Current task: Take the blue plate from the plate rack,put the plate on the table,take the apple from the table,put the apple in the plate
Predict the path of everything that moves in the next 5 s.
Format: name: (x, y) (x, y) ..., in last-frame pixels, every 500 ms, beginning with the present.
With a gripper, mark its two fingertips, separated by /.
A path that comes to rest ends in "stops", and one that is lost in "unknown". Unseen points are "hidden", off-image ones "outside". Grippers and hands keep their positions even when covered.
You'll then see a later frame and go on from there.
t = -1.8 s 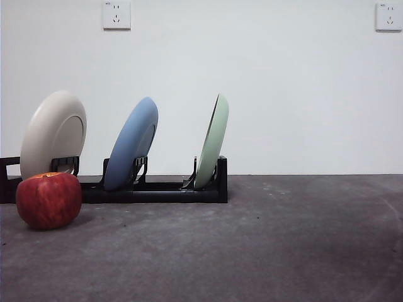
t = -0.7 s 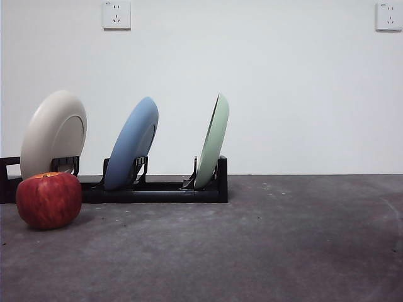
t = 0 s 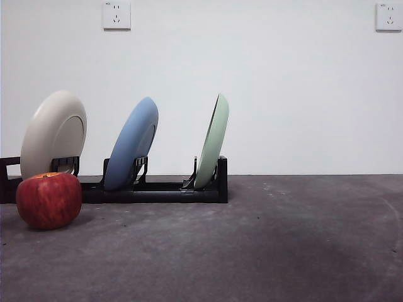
blue plate: (132, 143) (132, 143) (132, 143) (132, 143) (132, 143) (132, 143) (132, 143) (131, 143) (132, 122) (142, 48) (127, 9)
left gripper: outside outside (35, 8)/(38, 6) (100, 45)/(102, 42) (124, 84)/(141, 75) (133, 107)/(157, 97) (142, 109)/(155, 106) (149, 108)/(153, 106) (148, 85)/(153, 83) outside outside

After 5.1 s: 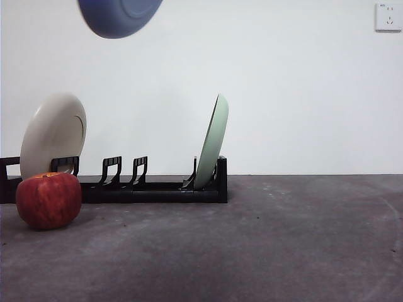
blue plate: (122, 4) (147, 21) (138, 203) (161, 235) (163, 247) stops
red apple: (48, 201) (48, 201) (48, 201) (48, 201) (48, 201) (48, 201) (48, 201) (48, 201) (48, 201) (63, 192) (104, 164)
left gripper: outside outside (165, 213)/(172, 221) (198, 254)/(205, 264) (182, 240)/(234, 289) (117, 21)/(125, 19) outside outside outside outside outside
right gripper: outside outside outside outside outside (295, 29)/(340, 61) (129, 48)/(197, 84) (31, 122)/(109, 135) (4, 189)/(83, 188) (27, 189)/(93, 186) (78, 160)/(134, 156)

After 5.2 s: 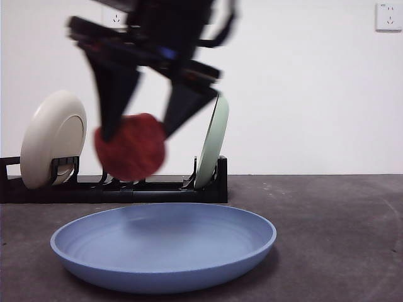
red apple: (130, 147) (166, 213) (168, 216) stops
right gripper: (106, 141)/(162, 138) (140, 209)/(200, 202) (133, 205)/(206, 203) (154, 18)/(227, 63) outside outside outside outside outside outside outside

